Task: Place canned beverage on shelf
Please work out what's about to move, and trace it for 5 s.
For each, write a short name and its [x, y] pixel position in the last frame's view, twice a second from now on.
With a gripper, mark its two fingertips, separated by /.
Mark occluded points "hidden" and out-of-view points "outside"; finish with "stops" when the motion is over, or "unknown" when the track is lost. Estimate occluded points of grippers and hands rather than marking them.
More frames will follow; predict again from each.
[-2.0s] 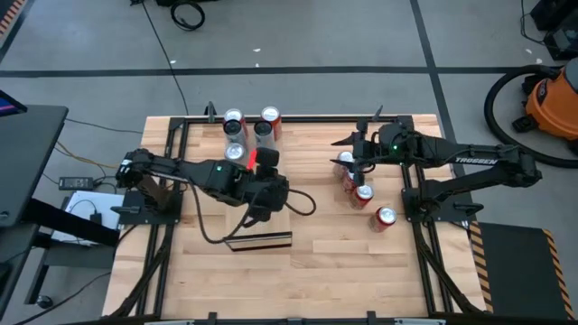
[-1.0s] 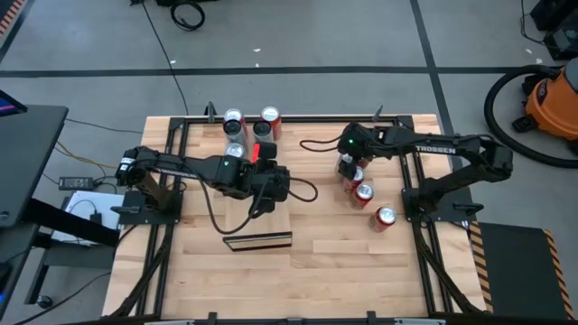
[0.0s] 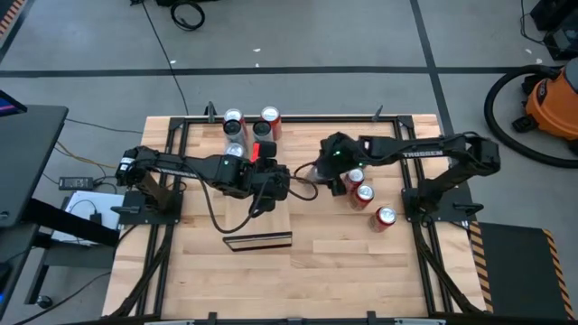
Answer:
silver beverage can: [319, 171] [309, 172] [309, 170] [305, 167] [305, 167] [305, 167] [305, 166] [306, 166] [304, 165] [289, 169] [276, 164]
robot's right gripper: [317, 184]/[313, 166] [311, 190]/[304, 173] [316, 189]/[310, 168] [325, 167]/[323, 147] [315, 169]/[317, 148] [308, 170]/[313, 151] [299, 169]/[305, 151] [301, 170]/[304, 154] [305, 171]/[302, 152] [290, 178]/[283, 157] [273, 172]/[268, 152]

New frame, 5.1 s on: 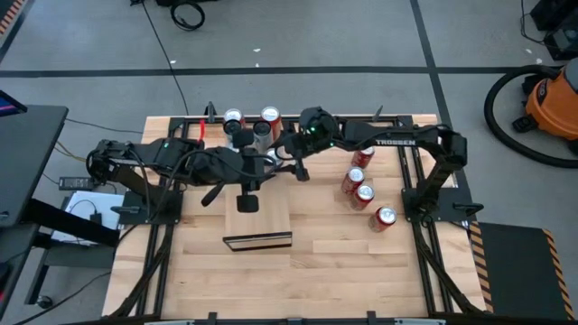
robot's left gripper: [275, 165]/[276, 174] [275, 165]/[276, 175] [274, 165]/[275, 175] [273, 166]/[274, 175] [273, 165]/[274, 175] [273, 165]/[274, 175] [273, 166]/[274, 175] [271, 166]/[272, 176] [260, 159]/[261, 167] [261, 151]/[261, 159] [261, 142]/[262, 150]
robot's right gripper: [273, 171]/[268, 151] [273, 169]/[268, 145] [284, 167]/[278, 143] [286, 176]/[283, 153] [285, 179]/[279, 156] [285, 193]/[279, 169] [277, 199]/[273, 176] [281, 181]/[282, 158] [282, 193]/[280, 168] [283, 197]/[280, 173] [281, 200]/[278, 175]

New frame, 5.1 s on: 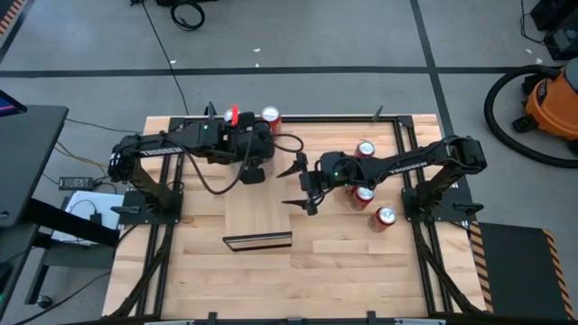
robot's left gripper: [261, 143]/[262, 151] [260, 144]/[261, 152] [260, 147]/[262, 155] [259, 150]/[261, 158] [255, 150]/[256, 158] [250, 161]/[250, 169] [253, 161]/[253, 169] [255, 165]/[255, 174] [259, 171]/[259, 180] stops
robot's right gripper: [281, 202]/[277, 177] [278, 203]/[273, 179] [276, 182]/[275, 159] [278, 199]/[274, 175] [277, 210]/[271, 186] [276, 207]/[271, 182] [279, 208]/[273, 184] [293, 197]/[290, 173] [332, 160]/[338, 139] [353, 147]/[362, 129] [361, 156]/[372, 139]

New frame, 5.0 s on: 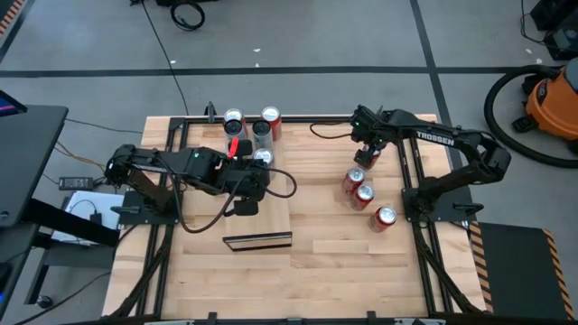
red soda can: [368, 156] [350, 162] [332, 167] [317, 178] [315, 198] [315, 200] [314, 200] [314, 200] [311, 197] [308, 194] [306, 192]
robot's right gripper: [362, 156]/[373, 140] [369, 163]/[378, 148] [345, 158]/[351, 142] [323, 186]/[318, 167] [325, 206]/[315, 189] [329, 198]/[319, 177] [332, 198]/[326, 176] [326, 200]/[320, 178] [323, 194]/[319, 172] [306, 197]/[308, 175] [303, 196]/[307, 176]

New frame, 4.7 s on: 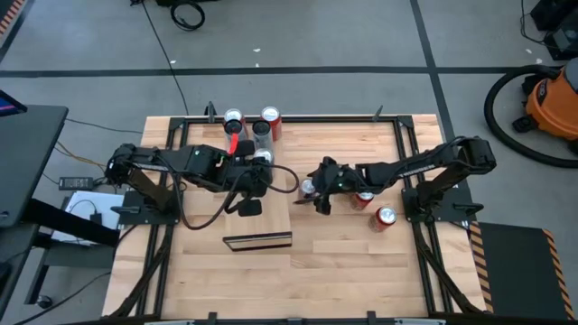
red soda can: [307, 193] [305, 191] [301, 187] [294, 182] [285, 184] [276, 186] [273, 187] stops
robot's left gripper: [263, 173]/[264, 181] [263, 172]/[264, 181] [263, 172]/[264, 181] [261, 177]/[261, 186] [260, 172]/[261, 181] [260, 172]/[262, 181] [260, 172]/[262, 181] [256, 169]/[257, 178] [251, 175]/[252, 183] [257, 168]/[259, 176] [260, 167]/[261, 176]
robot's right gripper: [304, 197]/[308, 176] [303, 194]/[306, 176] [302, 193]/[299, 173] [293, 193]/[287, 171] [275, 196]/[270, 174] [273, 197]/[268, 174] [272, 194]/[266, 169] [278, 187]/[273, 161] [293, 193]/[288, 169] [295, 207]/[290, 184] [296, 209]/[290, 186]

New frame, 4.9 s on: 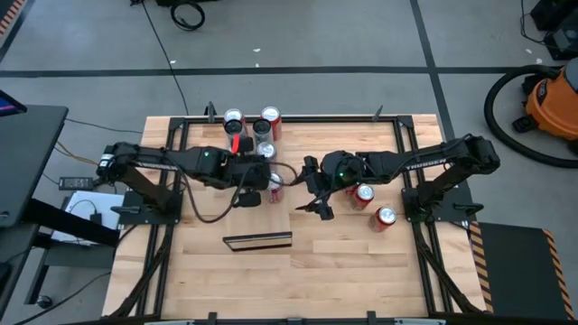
robot's left gripper: [260, 165]/[261, 173] [254, 171]/[255, 180] [257, 174]/[258, 183] [268, 182]/[268, 190] [258, 175]/[259, 183] [253, 166]/[253, 175] [268, 175]/[269, 183] [270, 169]/[271, 178] stops
robot's right gripper: [296, 210]/[290, 187] [285, 209]/[280, 186] [278, 212]/[273, 190] [295, 207]/[290, 185] [308, 197]/[305, 174] [319, 192]/[317, 168] [335, 192]/[335, 170] [349, 175]/[357, 156] [347, 175]/[355, 157] [348, 171]/[357, 153] [345, 183]/[352, 165]

